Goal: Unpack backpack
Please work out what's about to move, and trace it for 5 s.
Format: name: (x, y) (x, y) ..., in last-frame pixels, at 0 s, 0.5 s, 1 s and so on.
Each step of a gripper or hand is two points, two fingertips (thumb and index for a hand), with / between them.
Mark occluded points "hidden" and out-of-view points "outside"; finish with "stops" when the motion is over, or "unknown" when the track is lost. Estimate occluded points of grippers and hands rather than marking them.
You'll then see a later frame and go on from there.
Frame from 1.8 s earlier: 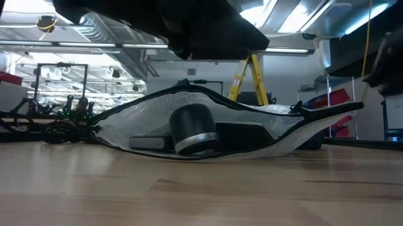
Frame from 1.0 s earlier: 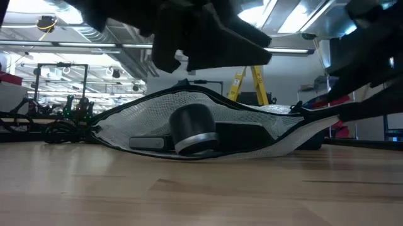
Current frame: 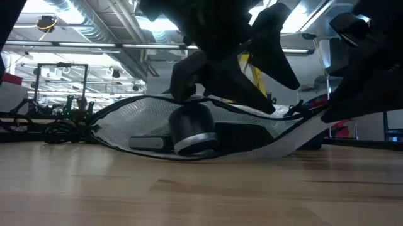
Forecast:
slim grey rectangular device: (151, 143) (151, 143) (156, 142) (160, 141) (160, 142) (159, 142) (158, 142) stops
flat black case: (242, 137) (242, 137) (248, 138) (253, 139) (253, 139) (253, 139) (251, 139) (249, 139) stops
left gripper: (273, 112)/(298, 87) (290, 102)/(308, 80) (299, 122)/(315, 105) (308, 137)/(321, 126) (319, 137)/(327, 132) (309, 137)/(313, 134) (281, 126)/(286, 123) (261, 119)/(267, 116) (235, 128)/(241, 125) (216, 130)/(222, 127) (214, 117)/(224, 110)
right gripper: (322, 120)/(326, 112) (321, 121)/(325, 113) (324, 123)/(327, 115) (327, 124)/(329, 117) stops

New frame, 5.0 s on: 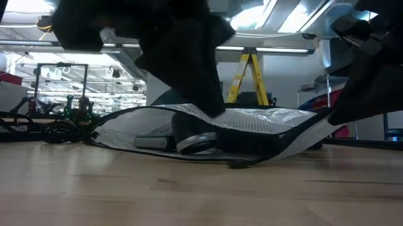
left gripper: (214, 117)/(224, 110) (247, 158)/(258, 149) (258, 168)/(262, 156) (246, 169)/(252, 162) (235, 169)/(242, 165) (210, 167)/(216, 164) (160, 166)/(167, 164) (117, 166)/(125, 163) (78, 165)/(85, 162) (38, 162)/(46, 159) (9, 157)/(18, 154)

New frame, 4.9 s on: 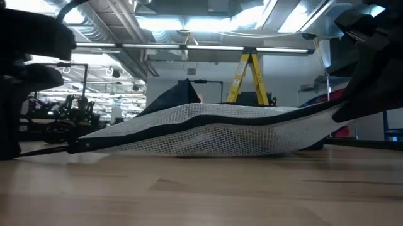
white mesh zipper pouch: (215, 130) (215, 130) (214, 130) (214, 130) (218, 129) (233, 124) (255, 101) (276, 71) (272, 47) (269, 39) (254, 53)
black cylindrical speaker with silver band: (195, 133) (195, 133) (195, 133) (195, 133) (195, 133) (203, 129) (220, 104) (236, 38) (247, 21) (253, 21) (241, 38)
slim grey rectangular device: hidden hidden hidden hidden hidden hidden hidden (194, 85) (209, 59) (222, 50) (215, 65)
flat black case: (242, 138) (240, 138) (239, 138) (239, 138) (239, 138) (253, 136) (286, 119) (313, 74) (302, 50) (291, 42) (273, 56)
left gripper: (8, 159)/(16, 156) (15, 152)/(29, 149) (39, 146)/(58, 139) (80, 152)/(99, 134) (97, 155)/(105, 139) (122, 134)/(123, 125) (147, 82)/(149, 75) (179, 32)/(182, 26) (199, 14)/(202, 10) (217, 13)/(220, 8) (213, 30)/(217, 26)
right gripper: (332, 119)/(336, 112) (331, 119)/(335, 111) (331, 119)/(334, 112) (332, 121)/(336, 114) (331, 116)/(334, 109) (330, 97)/(332, 90) (335, 55)/(336, 50) (343, 0)/(345, 0) outside (303, 0)/(302, 0) (279, 17)/(278, 13)

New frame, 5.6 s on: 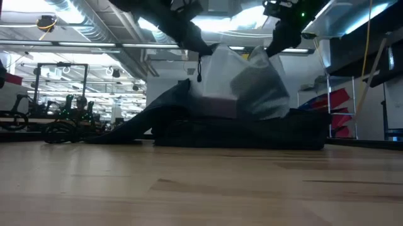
white mesh zipper pouch: (241, 86) (247, 104) (239, 114) (241, 119) (242, 122) stops
flat black case: (259, 91) (268, 105) (258, 121) hidden hidden hidden hidden hidden hidden hidden hidden
left gripper: (209, 55)/(212, 51) (213, 77)/(217, 73) (208, 90)/(211, 87) (200, 104)/(204, 96) (196, 116)/(200, 104) (193, 122)/(199, 110) (195, 119)/(201, 109) (204, 96)/(208, 90) (191, 127)/(199, 116) (184, 140)/(190, 134) (176, 142)/(182, 137)
right gripper: (268, 55)/(266, 51) (270, 69)/(268, 65) (277, 95)/(275, 92) (282, 104)/(278, 98) (286, 113)/(280, 105) (288, 116)/(284, 110) (288, 114)/(286, 108) (286, 98)/(287, 92) (302, 119)/(295, 113) (307, 136)/(300, 129) (320, 138)/(313, 132)

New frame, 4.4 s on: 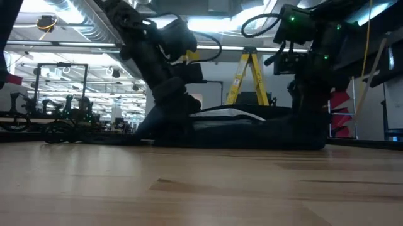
white mesh zipper pouch: (242, 124) (243, 124) (244, 124) (256, 123) (259, 123) stops
dark navy backpack: (227, 127) (228, 127) (229, 128) (236, 128) (239, 125) stops
left gripper: (185, 139)/(192, 133) (178, 142)/(184, 137) (170, 144)/(176, 140) (150, 140)/(158, 136) (143, 118)/(163, 103) (166, 58)/(205, 41) (185, 64)/(217, 52) (200, 90)/(219, 83) (212, 111)/(220, 108) (209, 112)/(218, 108) (210, 118)/(218, 115)
right gripper: (305, 136)/(297, 129) (317, 137)/(310, 132) (330, 139)/(324, 134) (389, 135)/(381, 131) outside (397, 91)/(378, 77) (385, 89)/(364, 76) (371, 87)/(346, 75) (358, 84)/(332, 74) (351, 83)/(327, 76) (346, 83)/(324, 77)
human hand: outside outside outside outside outside outside outside outside outside (155, 9)/(141, 11) (150, 40)/(138, 40)

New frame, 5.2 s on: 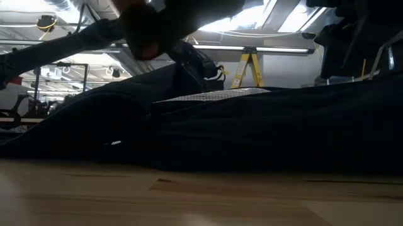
black box with rainbow marks: hidden hidden hidden (234, 105) (242, 58) (255, 29) (270, 27) (257, 63) (240, 76) (227, 83) (217, 104)
left gripper: (210, 121)/(218, 118) (210, 122)/(217, 119) (214, 122)/(218, 119) (209, 100)/(213, 98) (214, 52)/(218, 49) (221, 22)/(225, 19) (230, 17)/(235, 14) (217, 57)/(222, 53) (197, 80)/(202, 73) (180, 92)/(186, 83) (169, 110)/(176, 102)
right gripper: (345, 83)/(323, 77) (345, 83)/(323, 77) (347, 84)/(325, 78) (358, 26)/(336, 29) (368, 3)/(351, 14) outside outside outside outside outside outside
human hand: (148, 54)/(137, 53) (125, 38)/(115, 39) outside outside outside outside outside outside outside outside outside

